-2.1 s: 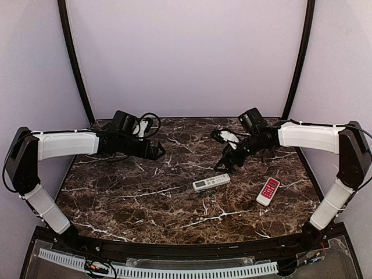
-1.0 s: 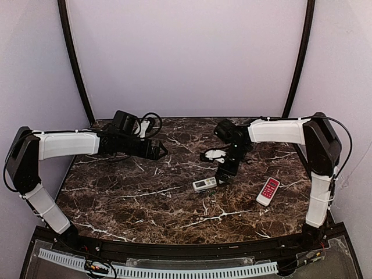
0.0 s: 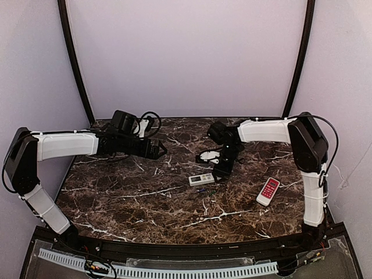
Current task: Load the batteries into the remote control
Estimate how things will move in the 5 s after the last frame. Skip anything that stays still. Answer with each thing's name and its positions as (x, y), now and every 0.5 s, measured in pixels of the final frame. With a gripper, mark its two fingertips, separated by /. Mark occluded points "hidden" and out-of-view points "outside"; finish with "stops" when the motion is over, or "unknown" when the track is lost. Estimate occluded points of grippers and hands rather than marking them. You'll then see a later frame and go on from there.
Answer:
white remote control: (207, 178) (201, 161) (194, 144) (188, 127) (186, 105) (190, 106) (192, 104) (191, 106) (188, 108) (182, 116) (184, 126)
white battery cover: hidden hidden hidden hidden hidden (192, 124) (192, 122) (191, 124) (187, 125) (179, 130) (177, 138)
left gripper: (167, 151)/(167, 152) (163, 146)/(163, 147) (160, 141)/(160, 142) (156, 136)/(156, 137) (169, 126)/(171, 131) (182, 119)/(187, 129) (191, 117)/(199, 127) (192, 120)/(198, 128) (191, 124)/(195, 128) (183, 132)/(186, 136) (178, 140)/(182, 144)
right gripper: (216, 175)/(219, 181) (207, 160)/(208, 165) (198, 144)/(198, 150) (190, 129)/(188, 134) (188, 106)/(186, 110) (193, 107)/(190, 111) (195, 106)/(193, 110) (197, 104)/(196, 109) (205, 96)/(205, 104) (218, 98)/(215, 106) (204, 118)/(203, 121)

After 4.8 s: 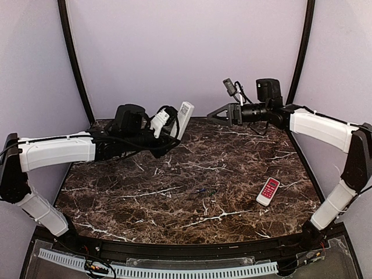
white remote control: (181, 123) (190, 132) (194, 133) (197, 133) (200, 133) (198, 132) (195, 134) (197, 133) (198, 134) (202, 134) (213, 132)
white battery cover: (175, 136) (182, 142) (186, 142) (186, 142) (187, 141) (185, 140) (182, 142) (183, 141) (183, 141) (182, 142) (177, 145)
left gripper: (176, 138)/(180, 142) (182, 145)/(187, 150) (185, 144)/(189, 150) (184, 142)/(186, 146) (183, 140)/(183, 143) (184, 139)/(185, 142) (183, 141)/(184, 143) (184, 140)/(184, 142) (184, 141)/(184, 143) (182, 143)/(183, 145) (177, 145)/(178, 148)
right gripper: (208, 116)/(207, 118) (197, 124)/(195, 127) (197, 123)/(196, 127) (202, 124)/(201, 127) (207, 125)/(206, 128) (206, 124)/(205, 127) (203, 126)/(202, 129) (205, 125)/(203, 128) (205, 126)/(204, 129) (210, 126)/(208, 129) (220, 125)/(219, 128)

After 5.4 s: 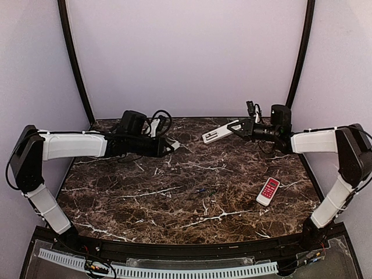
white remote control: (221, 131) (215, 117) (209, 102) (214, 103) (221, 117) (223, 123) (210, 100) (211, 98) (223, 105) (234, 117) (237, 124)
white battery cover: (173, 146) (167, 161) (176, 171) (182, 177) (182, 182) (182, 185) stops
left gripper: (173, 146)/(174, 149) (167, 161)/(167, 165) (175, 170)/(175, 174) (180, 176)/(182, 180) (181, 180)/(182, 184) (182, 182)/(183, 185) (180, 177)/(182, 182) (188, 179)/(188, 183) (196, 183)/(194, 187) (201, 187)/(198, 192) (201, 188)/(199, 193)
right gripper: (228, 124)/(227, 127) (223, 109)/(222, 112) (220, 93)/(219, 96) (224, 95)/(223, 98) (230, 109)/(229, 111) (231, 116)/(230, 119) (220, 93)/(219, 96) (221, 90)/(220, 93) (233, 97)/(231, 100) (243, 110)/(241, 113) (245, 116)/(244, 119)

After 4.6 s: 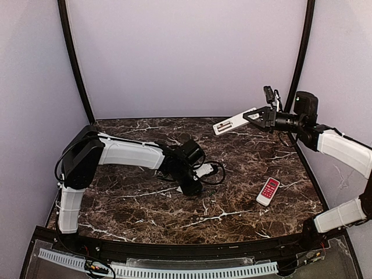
white remote control: (236, 121) (237, 125) (240, 130) (239, 142) (226, 153) (218, 158) (214, 161) stops
blue and black battery: (201, 190) (201, 190) (201, 190) (197, 181) (200, 170) (200, 168) (200, 169) (201, 170) (201, 170) hidden (202, 171)
left gripper: (202, 188)/(199, 194) (201, 188)/(199, 193) (201, 188)/(200, 192) (197, 180)/(196, 183) (200, 168)/(200, 172) (199, 167)/(199, 170) (198, 168)/(198, 172) (200, 169)/(200, 172) stops
right gripper: (244, 113)/(243, 116) (245, 117)/(244, 120) (248, 123)/(247, 126) (247, 135)/(245, 138) (233, 146)/(232, 149) (225, 151)/(224, 154) (221, 154)/(220, 157) stops

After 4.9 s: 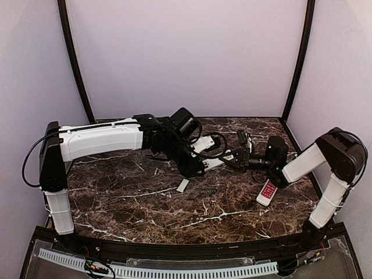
white remote control: (213, 163) (212, 166) (212, 169) (210, 173) (209, 175) (208, 174) (209, 172) stops
blue and black battery: (202, 171) (201, 173) (202, 178) (201, 183) (200, 184) (199, 182) (198, 180) (198, 177) stops
left gripper: (204, 170)/(203, 174) (184, 161)/(184, 164) (189, 168)/(184, 186) (199, 178)/(197, 186) (202, 179)/(199, 186) (203, 177)/(200, 183) (202, 175)/(199, 180) stops
right gripper: (220, 156)/(219, 159) (220, 158)/(219, 161) (220, 160)/(219, 163) (216, 163)/(215, 166) stops

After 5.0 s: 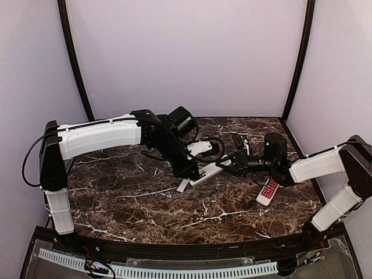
blue and black battery: (199, 176) (198, 176) (199, 177) (200, 174) (201, 173) (201, 172) (201, 171) (201, 172) (201, 174) (203, 172) (205, 172)
left gripper: (199, 175)/(198, 178) (201, 171)/(200, 174) (204, 169)/(202, 171) (206, 169)/(204, 171) (207, 168)/(206, 170) (207, 168)/(204, 171) (204, 168)/(202, 172) (201, 169)/(199, 173) (201, 171)/(199, 174) (205, 170)/(204, 173) (208, 170)/(206, 173)

